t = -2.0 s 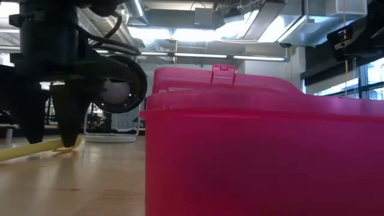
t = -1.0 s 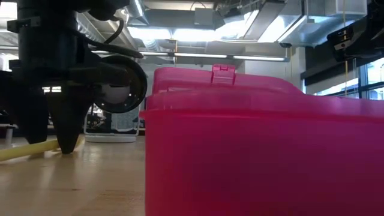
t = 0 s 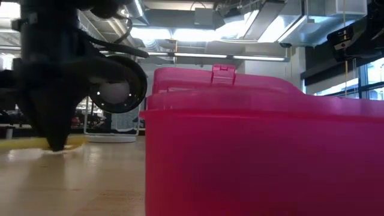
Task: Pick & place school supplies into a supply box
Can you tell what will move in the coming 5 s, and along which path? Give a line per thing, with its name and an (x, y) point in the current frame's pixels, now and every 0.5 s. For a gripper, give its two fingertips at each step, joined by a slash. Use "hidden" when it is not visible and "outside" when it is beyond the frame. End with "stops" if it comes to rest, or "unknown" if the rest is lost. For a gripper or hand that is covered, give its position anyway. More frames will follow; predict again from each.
yellow pen: (35, 143) hidden hidden (305, 53) (327, 82) hidden hidden hidden hidden hidden hidden
left gripper: (52, 148)/(58, 151) outside outside (368, 48)/(376, 53) (365, 66)/(373, 71) outside outside outside outside outside outside

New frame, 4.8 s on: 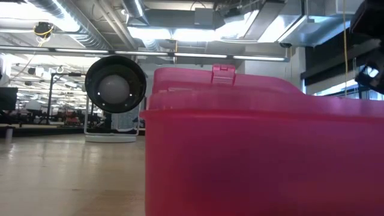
right gripper: outside outside outside (259, 110)/(275, 114) (266, 122)/(282, 125) (270, 132)/(287, 134) (274, 135)/(290, 138) (280, 137)/(295, 139) (286, 138)/(299, 140) (293, 139)/(304, 141) (296, 139)/(303, 141)

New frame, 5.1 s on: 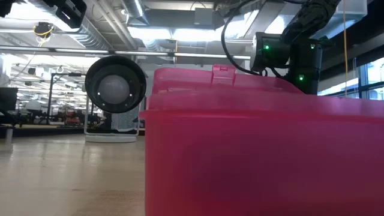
right gripper: (296, 139)/(302, 141) (296, 139)/(302, 141) (296, 139)/(302, 141) (300, 136)/(306, 138) (305, 133)/(310, 134) (305, 101)/(310, 102) (276, 46)/(281, 48) (252, 5)/(257, 7) outside outside outside

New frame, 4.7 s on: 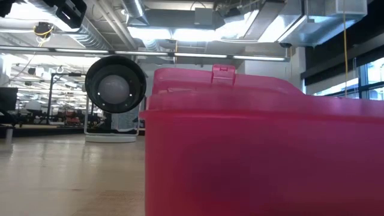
right gripper: outside outside outside outside outside outside (368, 66)/(377, 67) (363, 56)/(373, 58) (361, 53)/(371, 54) (355, 44)/(365, 46) (359, 44)/(371, 45)

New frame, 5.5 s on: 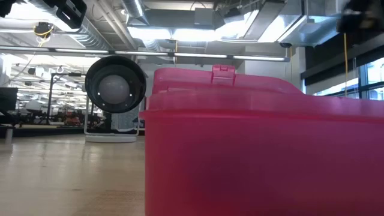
yellow scissors: hidden hidden hidden hidden hidden hidden hidden (366, 6) (362, 18) hidden hidden
right gripper: outside outside outside outside outside outside outside outside (372, 37)/(380, 35) (369, 95)/(380, 95) (367, 141)/(380, 143)

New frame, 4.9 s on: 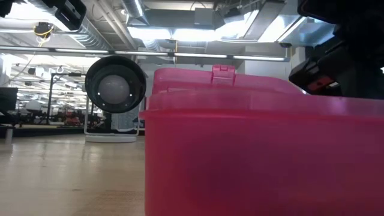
left gripper: outside outside outside outside outside outside outside outside outside (187, 70)/(191, 70) (183, 96)/(188, 96)
right gripper: (367, 141)/(380, 143) outside outside (283, 17)/(286, 20) (277, 19)/(281, 22) (270, 23)/(273, 26) (268, 25)/(270, 29) (268, 27)/(270, 30) (269, 30)/(271, 33) stops

